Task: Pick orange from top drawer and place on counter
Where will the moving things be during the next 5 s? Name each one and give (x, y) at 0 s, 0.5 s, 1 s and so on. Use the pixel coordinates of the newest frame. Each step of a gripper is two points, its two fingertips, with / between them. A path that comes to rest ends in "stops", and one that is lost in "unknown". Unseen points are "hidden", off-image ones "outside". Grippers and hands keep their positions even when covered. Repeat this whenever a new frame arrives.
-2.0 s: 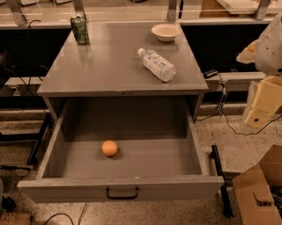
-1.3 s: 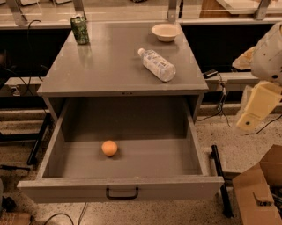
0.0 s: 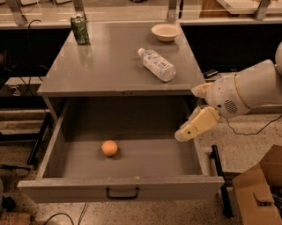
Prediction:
robot gripper: (177, 137)/(192, 91) (167, 143)/(182, 97) (148, 154)/(162, 110) (133, 160)/(148, 117) (128, 159)/(145, 116) (122, 158)/(140, 116) (114, 160)/(130, 117) (107, 165)/(123, 125) (104, 167)/(120, 127) (103, 160)/(113, 135) (103, 155)/(108, 140)

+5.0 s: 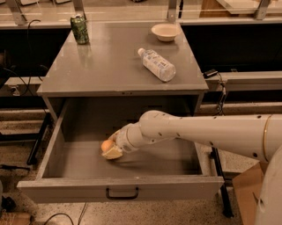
orange: (109, 147) (117, 141) (126, 135) (134, 127) (141, 116) (147, 102) (150, 98) (139, 87) (125, 70) (116, 66) (108, 65)
robot gripper: (103, 155)/(108, 140) (111, 148)/(116, 133) (119, 142)/(125, 127) (127, 134)/(133, 119) (133, 123)/(139, 108) (140, 111)/(145, 94) (143, 106)/(148, 89) (133, 96)/(137, 78) (119, 80)/(123, 62) (110, 74)/(115, 59) (102, 72)/(108, 58)

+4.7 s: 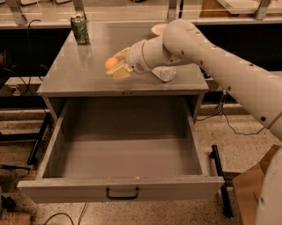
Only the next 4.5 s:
orange: (113, 65) (106, 65) (100, 64) (94, 63) (93, 63) (92, 63) (92, 64) (91, 65) (89, 66) (89, 68)
robot gripper: (107, 73)/(112, 58) (100, 71)/(106, 58) (93, 70)/(100, 58) (88, 69)/(95, 57) (86, 69)/(94, 57) (85, 68)/(93, 57) (84, 73)/(95, 57) (84, 79)/(101, 53) (93, 75)/(113, 43) (101, 70)/(121, 35)

